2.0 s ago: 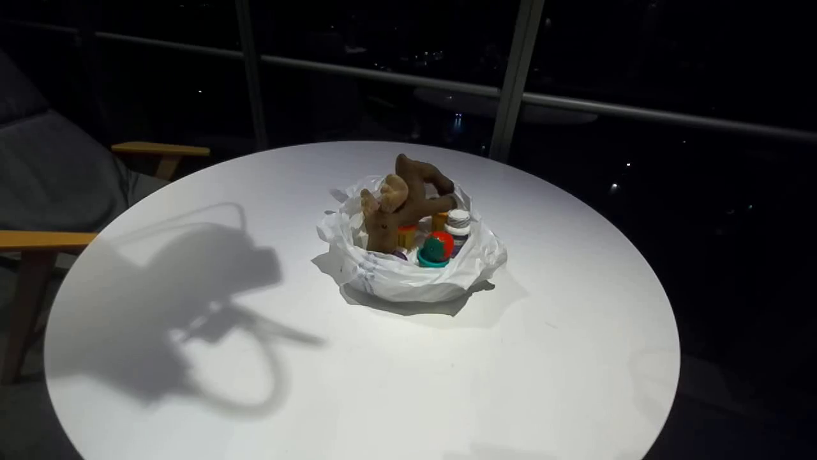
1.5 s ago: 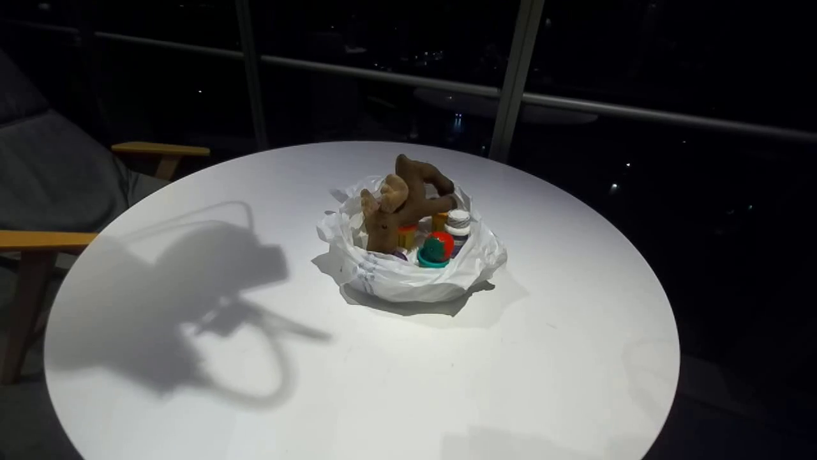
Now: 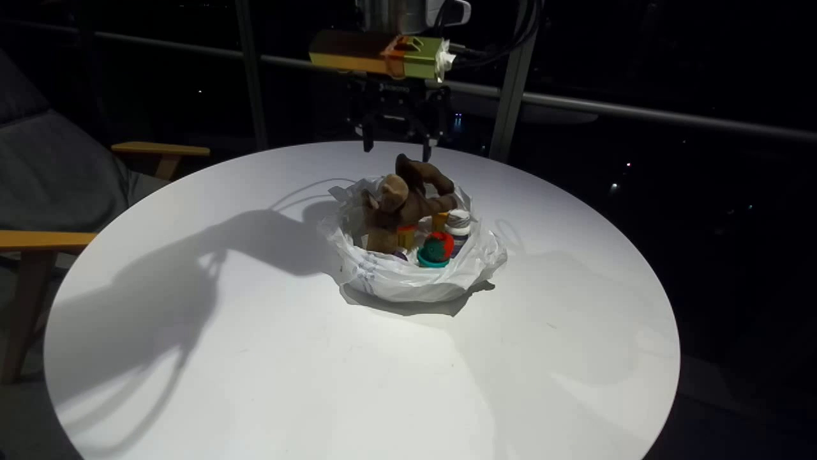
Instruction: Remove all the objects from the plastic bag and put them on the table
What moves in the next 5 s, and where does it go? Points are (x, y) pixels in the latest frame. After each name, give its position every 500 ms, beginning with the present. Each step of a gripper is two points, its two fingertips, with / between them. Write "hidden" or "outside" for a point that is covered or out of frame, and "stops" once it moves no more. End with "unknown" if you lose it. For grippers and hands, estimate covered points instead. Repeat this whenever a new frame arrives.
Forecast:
brown plush moose: (405, 204) (406, 205) (410, 211) (370, 191) (299, 153) (276, 174) (265, 222) (243, 226) stops
gripper: (426, 160)/(372, 151) (439, 168)/(390, 163) (433, 178)/(413, 175) (420, 147)/(414, 146) (334, 66)/(328, 65) (298, 140)/(292, 140) (285, 189)/(280, 189) (261, 178)/(244, 175) (307, 129)/(267, 115) (373, 150)/(331, 132) (396, 183)/(356, 165)

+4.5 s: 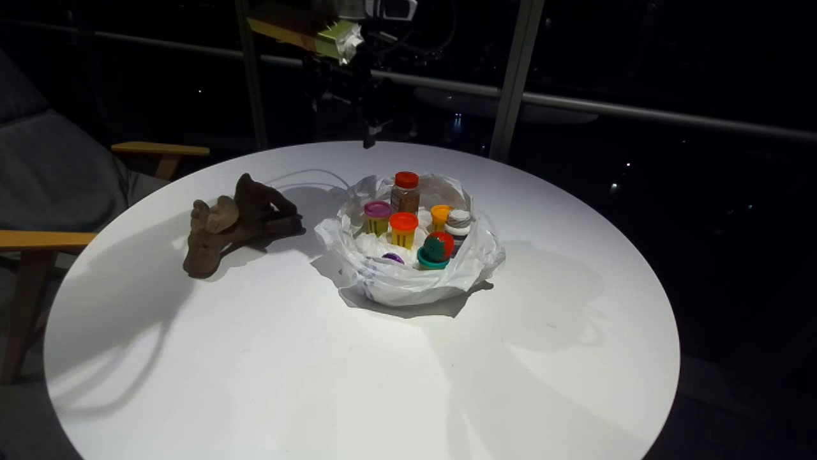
spice jar with red lid: (406, 198) (406, 198) (406, 198) (407, 198) (409, 196) (389, 185) (332, 164) (293, 168) (291, 209) (288, 227) (287, 230)
gripper: (370, 147)/(327, 129) (395, 183)/(355, 164) (415, 182)/(376, 167) (421, 189)/(393, 178) (432, 183)/(414, 176) (418, 161)/(400, 154) (363, 105)/(343, 100) (311, 146)/(290, 140) (313, 186)/(290, 179) (308, 201)/(281, 192) (333, 154)/(288, 137)

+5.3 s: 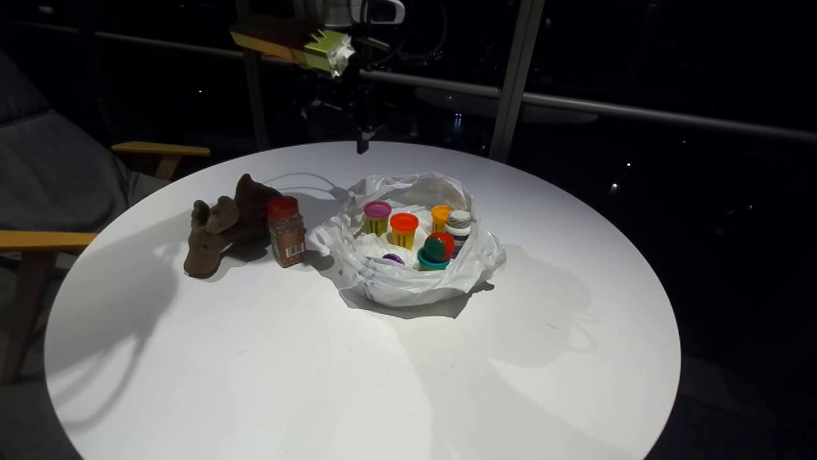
yellow dough tub with red-orange lid: (403, 231) (403, 231) (403, 231) (403, 231) (403, 231) (403, 231) (403, 231) (403, 231) (404, 231) (408, 226) (409, 205)
gripper: (363, 151)/(318, 135) (434, 171)/(384, 159) (407, 192)/(360, 177) (393, 213)/(347, 198) (388, 206)/(343, 190) (401, 210)/(355, 196) (426, 218)/(378, 206) (431, 236)/(382, 224) (429, 235)/(381, 224) (423, 232)/(397, 226) (430, 204)/(405, 197)

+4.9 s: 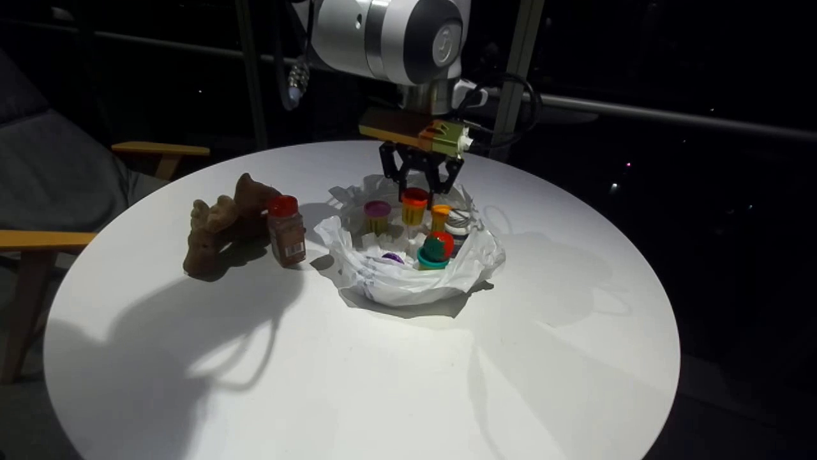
yellow dough tub with red-orange lid: (414, 207) (378, 189) (307, 242) (281, 279) (286, 301) stops
gripper: (430, 210)/(404, 203) (401, 187)/(375, 178) (320, 234)/(292, 223) (302, 296)/(274, 283) (322, 303)/(280, 283) (377, 214)/(331, 196) (436, 210)/(390, 193) (460, 240)/(415, 222) (462, 260)/(431, 246) (454, 245)/(447, 242) (453, 239)/(438, 232)

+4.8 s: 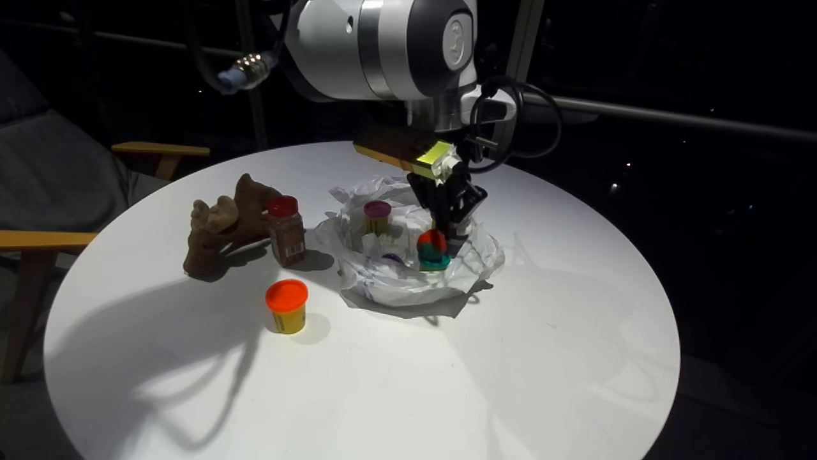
red toy strawberry: (431, 245) (437, 248) (435, 248) (435, 248) (436, 247) (374, 248) (302, 250) (261, 264) (253, 293) (246, 322) (216, 327)
gripper: (452, 238)/(444, 235) (457, 236)/(428, 222) (459, 240)/(416, 221) (450, 257)/(414, 238) (445, 257)/(424, 245) (429, 239)/(408, 228) (317, 242)/(296, 230) (256, 279)/(233, 266) (259, 297)/(228, 281) (316, 259)/(269, 234) (415, 222)/(370, 195)

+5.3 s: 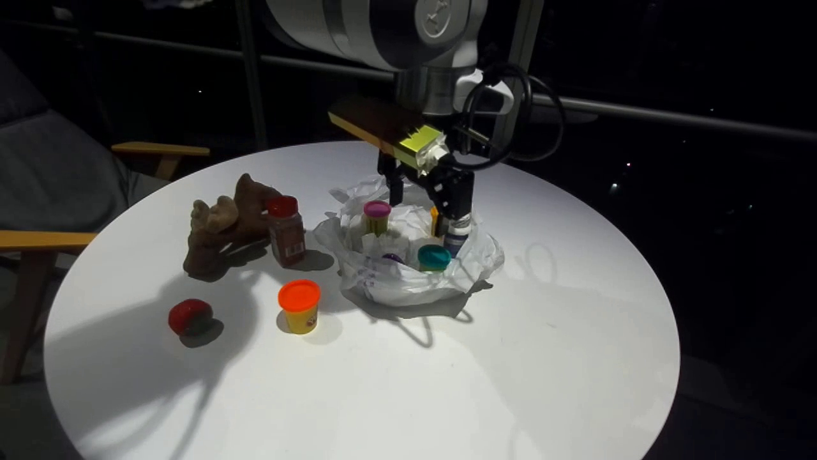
red toy strawberry: (190, 318) (176, 328) (178, 353) (182, 341) (180, 345) (191, 330) (185, 334) (169, 346) (174, 339) stops
yellow dough tub with teal lid: (433, 263) (433, 263) (432, 261) (426, 231) (404, 205) (388, 250) (399, 323) (396, 350) stops
gripper: (441, 234)/(398, 207) (451, 271)/(412, 244) (450, 272)/(426, 255) (453, 241)/(435, 230) (425, 201)/(405, 190) (408, 260)/(387, 242) (424, 342)/(404, 318) (425, 357)/(404, 333) (444, 313)/(413, 291) (450, 206)/(398, 183) (458, 206)/(413, 185)

